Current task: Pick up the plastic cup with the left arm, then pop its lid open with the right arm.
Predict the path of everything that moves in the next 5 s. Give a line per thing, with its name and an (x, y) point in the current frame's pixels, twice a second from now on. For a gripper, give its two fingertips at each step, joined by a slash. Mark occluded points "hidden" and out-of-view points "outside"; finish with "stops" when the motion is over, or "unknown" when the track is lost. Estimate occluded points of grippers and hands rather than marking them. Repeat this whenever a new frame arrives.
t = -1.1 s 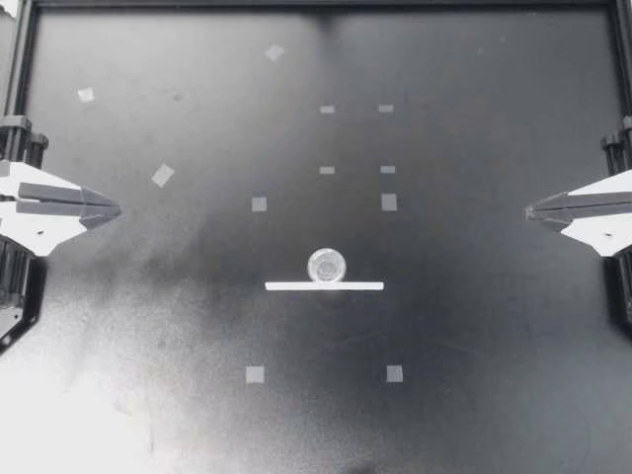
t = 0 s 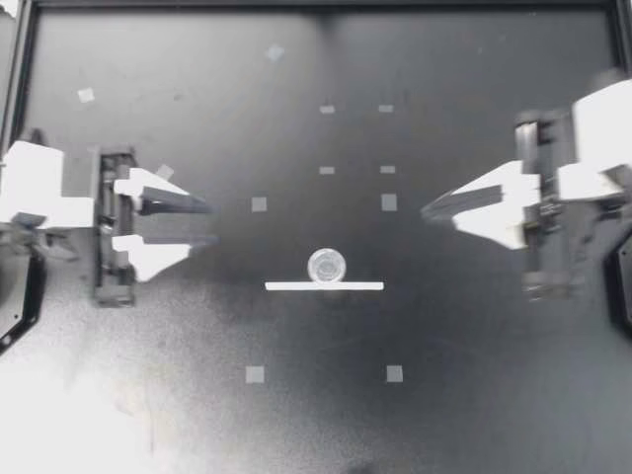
clear plastic cup with lid: (326, 267) (326, 267) (326, 267) (326, 267) (326, 267) (328, 271) (327, 271) (324, 268) (319, 262) (308, 251) (301, 246)
robot's left gripper: (201, 197)/(202, 242) (255, 218)/(258, 263) (277, 239)/(280, 285) (292, 246)/(295, 292) (303, 248)/(305, 293) (314, 249)/(316, 294) (315, 249)/(317, 294) (321, 255)/(324, 289) (315, 246)/(316, 265) (293, 226)/(294, 247) (295, 235)/(295, 257)
robot's right gripper: (442, 203)/(442, 203) (374, 237)/(374, 237) (353, 248)/(353, 248) (343, 256)/(343, 256) (340, 260)/(340, 260) (343, 264)/(343, 264) (346, 265)/(346, 265) (345, 266)/(345, 266) (368, 268)/(373, 256) (355, 257)/(343, 245) (366, 250)/(335, 231)

